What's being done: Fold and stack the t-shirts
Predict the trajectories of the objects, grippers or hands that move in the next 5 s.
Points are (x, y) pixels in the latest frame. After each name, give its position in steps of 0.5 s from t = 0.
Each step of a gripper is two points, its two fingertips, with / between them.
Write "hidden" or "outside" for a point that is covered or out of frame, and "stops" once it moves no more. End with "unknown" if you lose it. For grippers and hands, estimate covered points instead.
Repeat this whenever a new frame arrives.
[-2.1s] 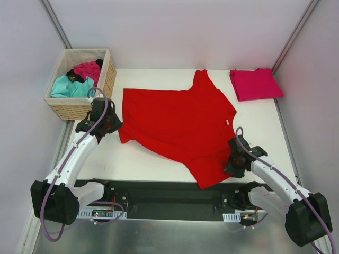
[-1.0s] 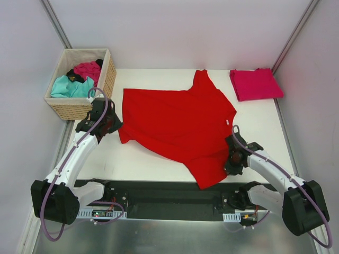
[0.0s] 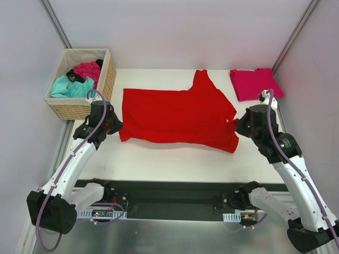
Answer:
robot's left gripper: (122, 124)/(122, 124) (123, 125)/(123, 124) (123, 126)/(123, 126) (122, 127)/(123, 127) (125, 124)/(126, 123) (125, 115)/(125, 115) (125, 119)/(126, 119) (121, 122)/(134, 115) (138, 133)/(154, 127) (138, 133)/(154, 128) (132, 132)/(147, 124)
robot's right gripper: (238, 122)/(238, 122) (236, 110)/(236, 110) (232, 108)/(232, 108) (219, 107)/(219, 107) (214, 94)/(214, 94) (212, 87)/(212, 87) (208, 89)/(208, 89) (202, 100)/(217, 104) (210, 130)/(228, 134) (211, 132)/(228, 136) (213, 124)/(229, 130)

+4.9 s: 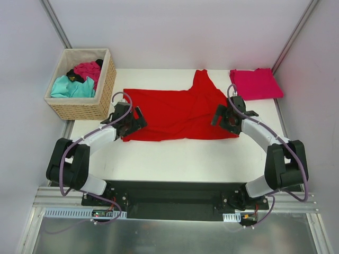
red t-shirt: (182, 112) (182, 112) (187, 113) (189, 115) stops
robot's left gripper: (132, 131)/(147, 124) (133, 132)/(147, 125) (131, 132)/(144, 124) (125, 136)/(139, 128) (131, 132)/(146, 125) (139, 136)/(154, 129) stops
robot's right gripper: (213, 124)/(229, 130) (215, 125)/(229, 132) (222, 129)/(237, 137) (227, 131)/(242, 139) (214, 117)/(231, 124) (206, 114)/(218, 118) (214, 112)/(220, 115) (215, 115)/(221, 118) (216, 119)/(220, 121) stops

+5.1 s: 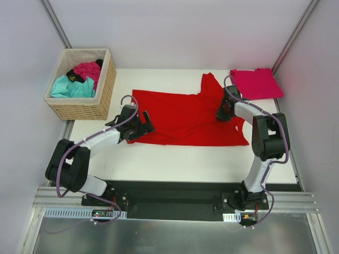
robot's left gripper: (140, 136)/(155, 129) (140, 136)/(155, 130) (140, 136)/(155, 130) (140, 136)/(155, 130) (140, 136)/(155, 130) (140, 136)/(155, 130) (139, 136)/(155, 130) (138, 135)/(153, 129) (133, 134)/(148, 127) (136, 134)/(151, 127) (133, 141)/(147, 133)
robot's right gripper: (218, 118)/(219, 119) (219, 117)/(220, 117) (219, 117)/(219, 117) (218, 117)/(220, 118) (218, 118)/(218, 118) (207, 99)/(207, 99) (184, 98)/(198, 101) (197, 99)/(214, 102) (208, 126)/(223, 132) (213, 132)/(228, 139) (218, 136)/(233, 145)

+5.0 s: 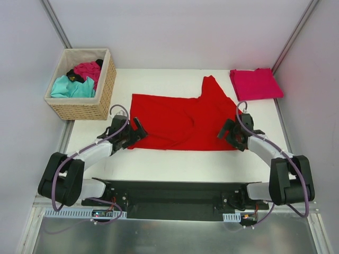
red t-shirt: (190, 120) (190, 124) (190, 124) (190, 124) (190, 125) (190, 130) (188, 144) stops
robot's left gripper: (133, 141)/(147, 134) (123, 152)/(138, 143) (124, 131)/(139, 121) (135, 121)/(150, 113) (138, 128)/(152, 121) (137, 137)/(151, 130) (125, 150)/(140, 142) (127, 117)/(144, 110) (128, 119)/(143, 112) (128, 117)/(143, 109) (125, 118)/(138, 109)
robot's right gripper: (219, 137)/(233, 145) (225, 143)/(240, 151) (224, 118)/(240, 127) (212, 108)/(227, 116) (209, 119)/(223, 126) (206, 126)/(220, 133) (211, 143)/(227, 150) (212, 105)/(229, 111) (219, 77)/(233, 85) (212, 89)/(225, 97) (213, 91)/(224, 98)

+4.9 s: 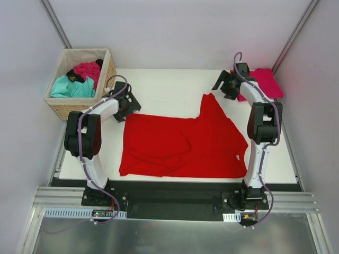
red t-shirt: (188, 144) (188, 144) (188, 144) (188, 144) (188, 144) (188, 143) (187, 147) (184, 155) stops
robot's left gripper: (125, 119)/(139, 110) (124, 116)/(137, 107) (124, 117)/(136, 108) (131, 112)/(132, 112) (132, 112)/(132, 112) (130, 113)/(130, 113) (127, 127)/(127, 127) (125, 133)/(126, 133) (125, 134)/(126, 134) (124, 135)/(124, 135) (123, 142)/(123, 142)
robot's right gripper: (213, 89)/(225, 96) (211, 91)/(220, 97) (208, 95)/(212, 98) (208, 97)/(210, 98) (211, 100)/(211, 100) (216, 92)/(216, 92) (225, 110)/(225, 110) (236, 139)/(236, 139) (238, 154)/(238, 154) (237, 157)/(237, 157) (227, 155)/(245, 162)

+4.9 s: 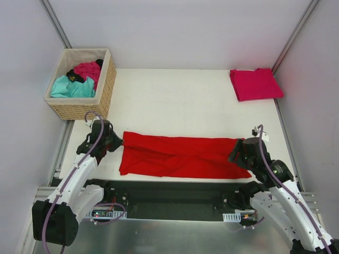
red t-shirt: (184, 157) (184, 157) (184, 157) (184, 157) (184, 157) (185, 155) (186, 153) (187, 143) (188, 134) stops
robot's left gripper: (122, 141)/(123, 141) (121, 142)/(121, 142) (113, 149)/(126, 139) (116, 140)/(130, 128) (133, 137)/(147, 127) (134, 142)/(147, 132) (131, 140)/(143, 130) (129, 133)/(141, 122) (132, 117)/(144, 107) (140, 114)/(153, 107) (137, 130)/(151, 123)
robot's right gripper: (229, 155)/(243, 161) (228, 150)/(247, 157) (217, 144)/(234, 148) (212, 137)/(229, 141) (213, 136)/(230, 140) (215, 138)/(231, 144) (218, 135)/(234, 143) (216, 121)/(230, 128) (216, 110)/(230, 117) (210, 115)/(227, 120) (217, 133)/(225, 135)

